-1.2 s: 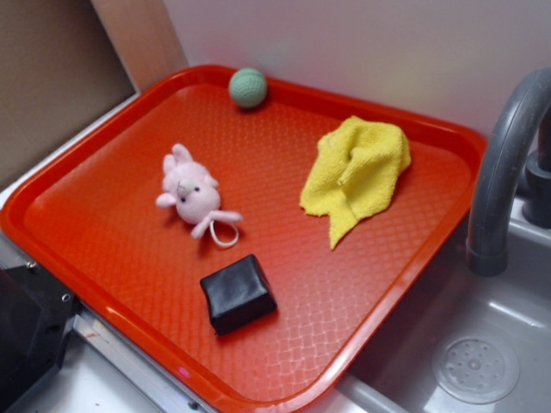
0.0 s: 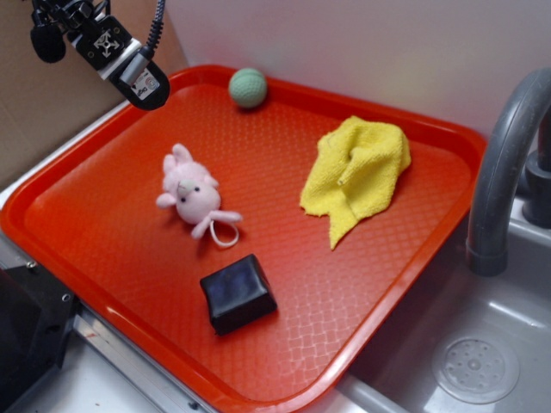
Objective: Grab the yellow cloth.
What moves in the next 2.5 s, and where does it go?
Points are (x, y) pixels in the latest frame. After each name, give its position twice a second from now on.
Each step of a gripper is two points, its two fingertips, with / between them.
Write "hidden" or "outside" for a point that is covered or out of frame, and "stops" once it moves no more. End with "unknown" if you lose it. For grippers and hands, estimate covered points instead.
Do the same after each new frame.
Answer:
yellow cloth: (356, 175) (356, 175) (356, 175) (351, 168) (343, 157) (156, 88)
black robot gripper: (157, 100)/(108, 57) (229, 124)/(171, 78) (342, 172)/(282, 122) (380, 185)/(340, 145) (377, 167)/(356, 145) (185, 74)/(168, 63)

